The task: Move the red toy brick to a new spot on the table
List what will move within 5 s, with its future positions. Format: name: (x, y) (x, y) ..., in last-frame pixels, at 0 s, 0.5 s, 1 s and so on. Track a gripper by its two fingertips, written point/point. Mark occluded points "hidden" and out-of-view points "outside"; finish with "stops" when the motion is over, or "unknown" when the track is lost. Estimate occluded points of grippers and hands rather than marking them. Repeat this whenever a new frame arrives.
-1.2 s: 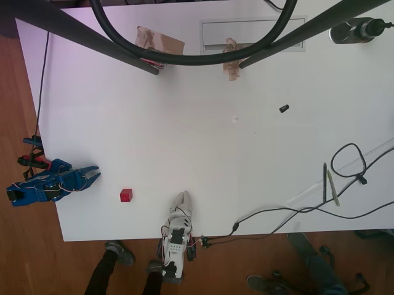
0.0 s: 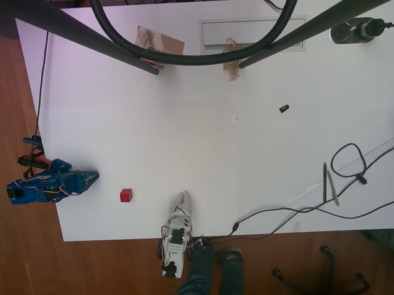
red toy brick: (126, 195) (126, 195) (126, 195) (126, 195) (126, 195) (126, 195) (126, 195) (126, 197) (132, 193) (143, 180) (150, 172)
gripper: (100, 174)/(100, 174) (100, 174)/(100, 174) (100, 174)/(100, 174) (101, 174)/(101, 174) (106, 177)/(106, 177) (123, 195)/(124, 188) (131, 209)/(134, 192) (129, 206)/(132, 194) (134, 199)/(136, 191) (149, 180)/(151, 173) (158, 165)/(160, 159)

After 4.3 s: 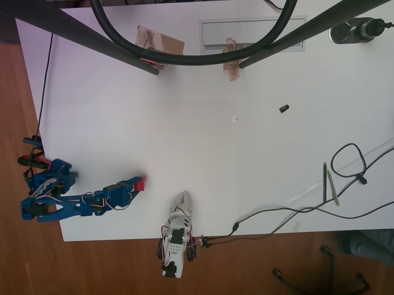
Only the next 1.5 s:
red toy brick: (140, 184) (147, 176) (154, 167) (161, 159)
gripper: (144, 188)/(146, 181) (154, 169)/(156, 162) (163, 162)/(165, 156) (164, 164)/(170, 157)

